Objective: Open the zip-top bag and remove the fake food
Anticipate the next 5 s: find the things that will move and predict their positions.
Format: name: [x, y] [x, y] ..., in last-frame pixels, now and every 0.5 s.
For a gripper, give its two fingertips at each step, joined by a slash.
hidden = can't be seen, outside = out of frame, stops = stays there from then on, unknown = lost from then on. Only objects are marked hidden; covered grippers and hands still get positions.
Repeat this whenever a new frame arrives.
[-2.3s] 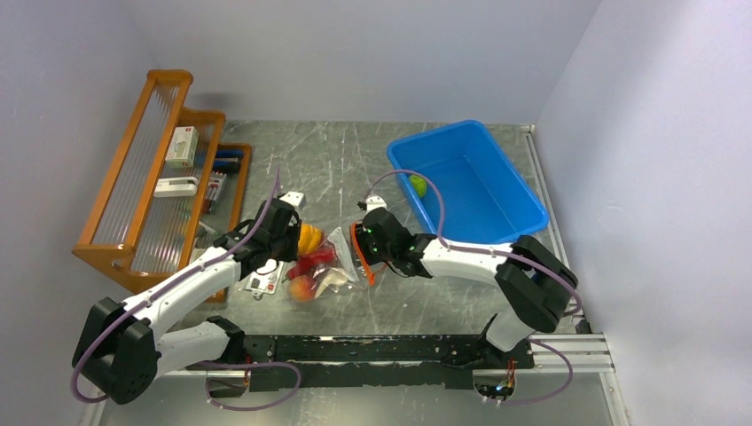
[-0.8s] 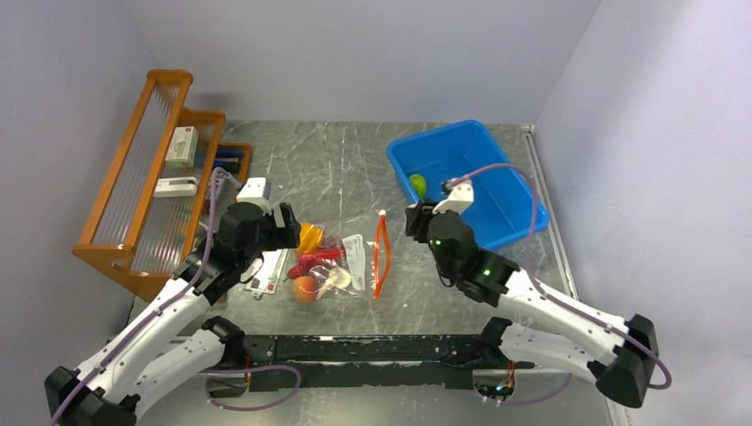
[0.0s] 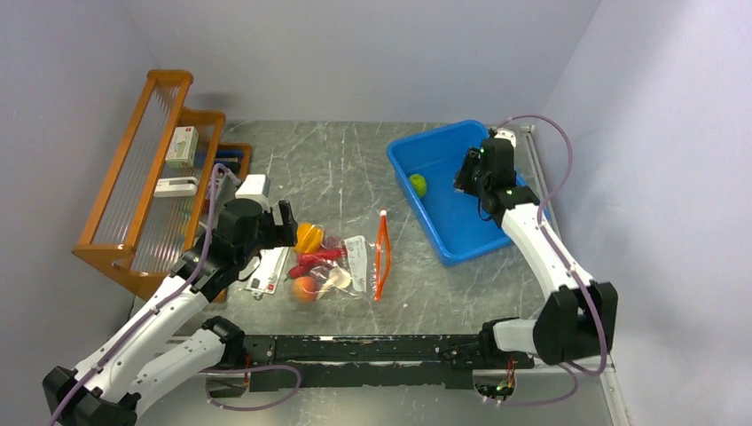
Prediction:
white garlic bulb: [459, 188] [441, 228] [435, 233] [433, 202] [433, 191] [437, 191] [431, 183] stops
robot's right gripper: [458, 177]/[473, 181] [435, 235]/[448, 240] [427, 227]/[439, 231] [430, 190]/[443, 194] [425, 186]/[438, 190] [429, 187]/[443, 192] [422, 189]/[431, 194] [429, 190]/[441, 192] [397, 233]/[406, 220] [388, 253]/[392, 242] [385, 264]/[389, 254]

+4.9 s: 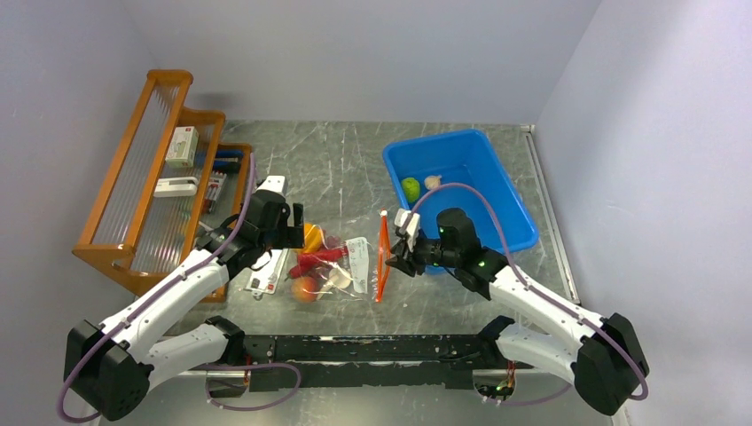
clear zip-top bag with orange zipper: [338, 259] [336, 259] [332, 260] [326, 262] [322, 266] [319, 263] [316, 261] [315, 260] [312, 259] [315, 259] [321, 261]
red chili pepper: [321, 255] [321, 255] [320, 255] [315, 259] [312, 260] [309, 260] [306, 260] [305, 259] [304, 258] [311, 256] [318, 251]
robot's left gripper: [268, 231]/[301, 232] [268, 232]/[301, 234] [269, 233]/[302, 235] [277, 238]/[307, 241] [290, 245]/[304, 247] [296, 248]/[296, 248] stops
robot's right gripper: [386, 262]/[389, 251] [376, 273]/[381, 260] [358, 267]/[365, 254] [346, 279]/[354, 263] [342, 272]/[354, 255] [328, 268]/[339, 254] [321, 264]/[331, 250] [326, 272]/[336, 257] [322, 267]/[329, 259] [332, 277]/[334, 273] [340, 267]/[343, 264]

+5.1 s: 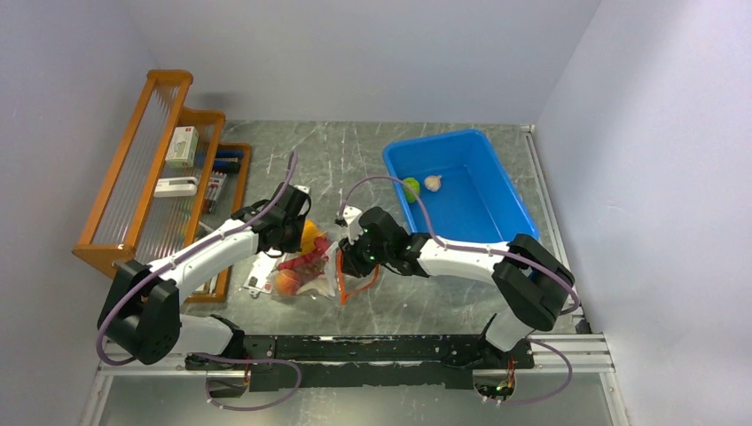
red chili pepper: [318, 251] [320, 252] [322, 254] [333, 255] [343, 255] [345, 255] [347, 255] [348, 254] [351, 251] [357, 241] [358, 244]
robot's right gripper: [342, 269]/[346, 265] [343, 273]/[354, 262] [339, 272]/[352, 263] [342, 272]/[348, 268] [341, 264]/[349, 260] [339, 268]/[354, 265] [344, 267]/[356, 265] [345, 269]/[352, 268] [349, 264]/[354, 263] [354, 254]/[359, 254] [355, 257]/[359, 257]

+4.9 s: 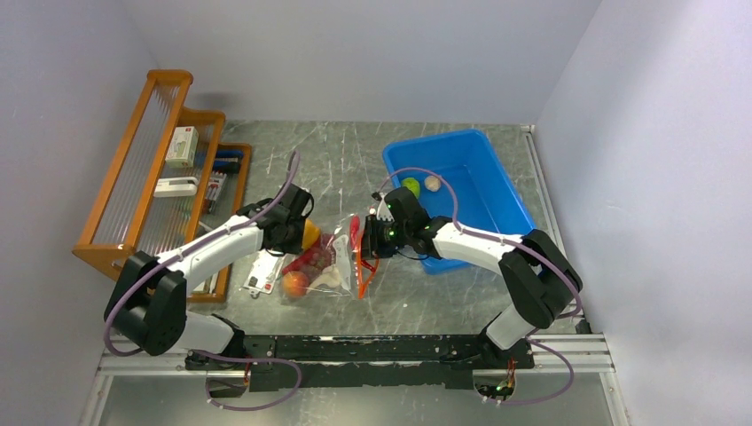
red chili pepper: [358, 244] [358, 244] [356, 242] [359, 246] [362, 237] [396, 203] [448, 180] [456, 200] stops
robot's left gripper: [290, 249]/[297, 250] [293, 248]/[293, 248] [288, 244]/[288, 244] [286, 242]/[286, 242] [286, 241]/[286, 241] [286, 241]/[286, 241] [265, 232]/[295, 232] [248, 224]/[283, 220] [248, 224]/[283, 221] [233, 221]/[269, 214] [225, 222]/[261, 212]
robot's right gripper: [354, 257]/[359, 257] [355, 255]/[359, 255] [354, 257]/[359, 257] [360, 259]/[365, 258] [365, 255]/[369, 253] [383, 227]/[388, 226] [436, 197]/[442, 198] [446, 215]/[452, 216] [457, 206]/[463, 206] [465, 216]/[480, 214] [464, 193]/[497, 196]

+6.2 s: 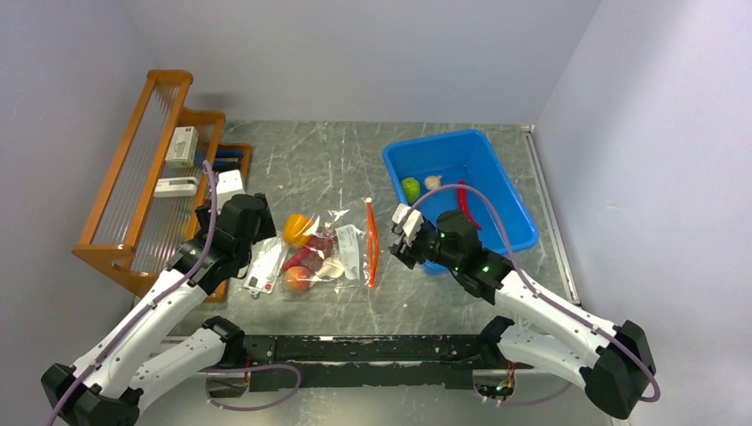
robot's left gripper: [226, 226]/[262, 218] [227, 223]/[264, 215] [235, 223]/[272, 218] [236, 223]/[272, 219] [237, 224]/[273, 220] [239, 226]/[274, 222] stops
robot's right gripper: [389, 247]/[400, 226] [384, 256]/[390, 242] [378, 255]/[383, 242] [370, 249]/[377, 236] [374, 247]/[381, 234] [376, 243]/[383, 229] [377, 253]/[383, 240] [358, 249]/[365, 237] [353, 255]/[363, 240] [347, 240]/[360, 232] [338, 247]/[349, 244]

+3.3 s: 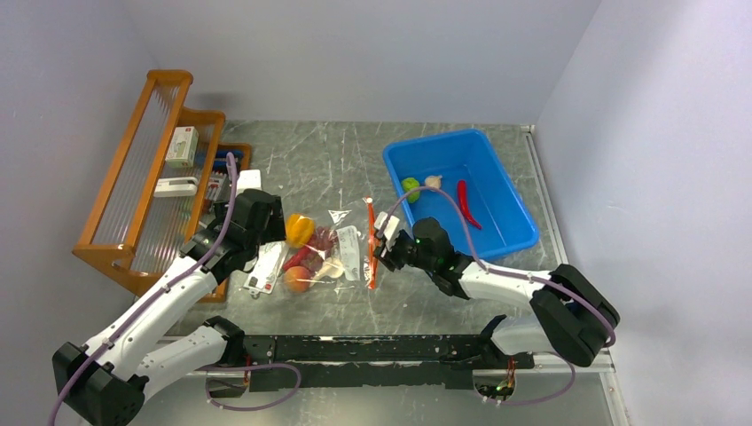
clear zip-top bag with orange zipper: [331, 247] [329, 247] [327, 247] [326, 248] [326, 249] [323, 252] [323, 254] [322, 257] stops
robot's left gripper: [240, 226]/[275, 223] [243, 227]/[278, 224] [244, 228]/[278, 225] [244, 228]/[278, 225] [246, 230]/[281, 228] [248, 233]/[282, 231] [250, 234]/[284, 234] [260, 242]/[289, 244] [281, 247]/[282, 247] stops
robot's right gripper: [371, 252]/[377, 239] [350, 256]/[358, 242] [350, 244]/[362, 232] [335, 239]/[348, 235] [343, 261]/[352, 256] [337, 267]/[341, 253] [348, 261]/[353, 247] [336, 275]/[338, 260] [334, 289]/[334, 272] [333, 291]/[333, 274] [333, 280]/[334, 275]

